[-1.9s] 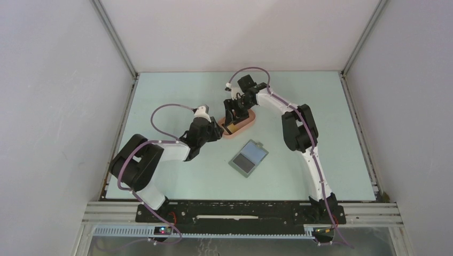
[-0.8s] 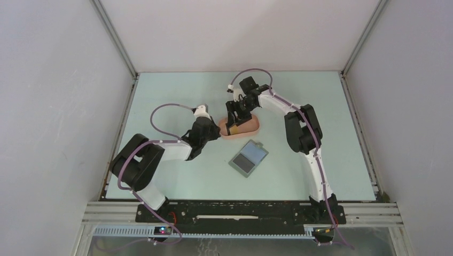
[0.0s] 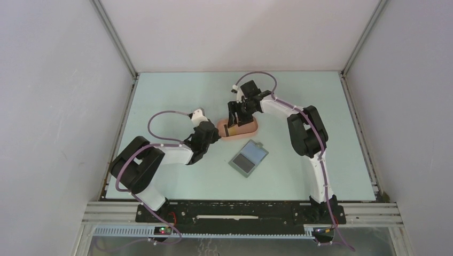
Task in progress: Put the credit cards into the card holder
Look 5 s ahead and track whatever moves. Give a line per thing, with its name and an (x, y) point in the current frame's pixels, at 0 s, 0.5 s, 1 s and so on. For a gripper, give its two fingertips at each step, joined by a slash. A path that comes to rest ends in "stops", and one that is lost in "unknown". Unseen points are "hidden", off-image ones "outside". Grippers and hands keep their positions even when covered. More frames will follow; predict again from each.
robot's right gripper: (228, 127)/(238, 126) (222, 130)/(231, 129) (225, 129)/(233, 128) (228, 127)/(237, 125) (225, 129)/(234, 128) (219, 131)/(227, 131) (220, 132)/(227, 132) stops

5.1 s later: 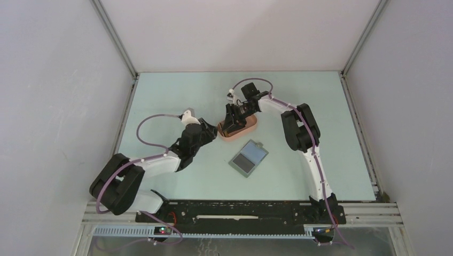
orange credit card with black stripe: (228, 129) (228, 129) (228, 129) (228, 129) (228, 129) (228, 129) (227, 128) (226, 124) (225, 119) (227, 117) (230, 117)
robot's left gripper: (212, 130)/(216, 128) (215, 127)/(219, 125) (215, 126)/(218, 125) (217, 124)/(219, 122) (218, 124)/(220, 123) (220, 126)/(221, 125) (222, 125)/(222, 125) (221, 123)/(221, 123) (221, 113)/(221, 113) (224, 112)/(224, 112) (228, 112)/(228, 112)
robot's right gripper: (223, 131)/(228, 132) (223, 131)/(228, 132) (223, 131)/(228, 132) (223, 131)/(228, 132) (223, 130)/(228, 132) (223, 130)/(228, 132) (223, 130)/(229, 131) (228, 127)/(236, 127) (235, 119)/(241, 115) (239, 119)/(243, 114) (234, 116)/(238, 114)

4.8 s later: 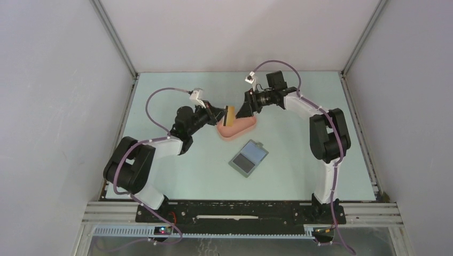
orange credit card with black stripe: (229, 116) (232, 118) (232, 118) (236, 120) (248, 130) (257, 146) (253, 150) (252, 151) stops
robot's left gripper: (227, 110)/(227, 110) (229, 112)/(229, 112) (229, 111)/(229, 111) (222, 113)/(225, 114) (213, 122)/(220, 130) (237, 146)/(243, 161) (249, 153)/(253, 162) (254, 157)/(254, 157) stops
robot's right gripper: (236, 117)/(240, 113) (233, 120)/(236, 119) (231, 120)/(231, 120) (234, 122)/(234, 122) (251, 131)/(251, 131) (257, 149)/(257, 149) (253, 153)/(253, 153) (252, 154)/(252, 154) (257, 156)/(254, 144) (255, 150)/(252, 142) (250, 147)/(250, 147)

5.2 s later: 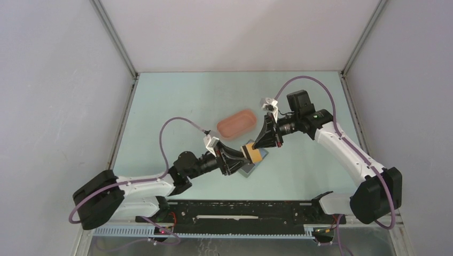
orange credit card with black stripe: (252, 153) (259, 148) (257, 153) (255, 156) (250, 158) (243, 161) (241, 161) stops
robot's left gripper: (246, 154)/(249, 160) (221, 145)/(234, 155) (227, 152)/(239, 161) (244, 155)/(249, 161) (252, 156)/(252, 156) (238, 162)/(238, 162) stops
robot's right gripper: (253, 146)/(253, 146) (260, 141)/(260, 141) (256, 146)/(256, 146) (254, 149)/(254, 149) (253, 152)/(253, 150) (260, 142)/(262, 137) (260, 147)/(265, 144) (258, 151)/(263, 148) (257, 157)/(261, 155) (261, 143)/(265, 139) (251, 156)/(251, 147)

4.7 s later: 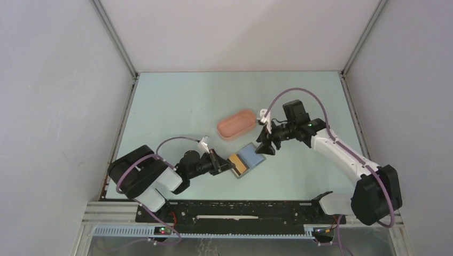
orange credit card with black stripe: (238, 164) (238, 163) (239, 162) (240, 161) (240, 161) (240, 161) (240, 161) (241, 162) (243, 162) (244, 162) (246, 161)
robot's left gripper: (234, 164)/(234, 164) (235, 163)/(235, 163) (237, 162)/(237, 162) (239, 159)/(239, 159) (239, 159)/(239, 159) (237, 161)/(237, 161) (239, 160)/(239, 160) (240, 162)/(240, 162) (241, 162)/(241, 162) (242, 161)/(242, 161) (244, 160)/(244, 160)
robot's right gripper: (255, 152)/(256, 142) (254, 156)/(253, 149) (254, 158)/(253, 155) stops

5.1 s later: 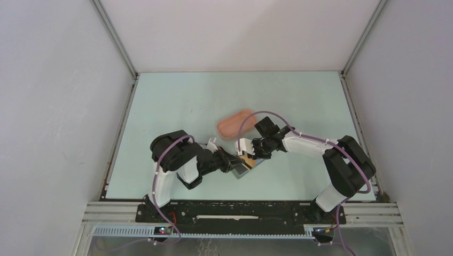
robot's right gripper: (255, 158)/(255, 157) (254, 159)/(254, 156) (249, 165)/(248, 163) (244, 170)/(244, 170) (245, 166)/(245, 166) (245, 166)/(245, 165) (248, 166)/(248, 165) (250, 162)/(250, 161) (245, 161)/(245, 160) (248, 159)/(248, 158) (252, 150)/(254, 143)

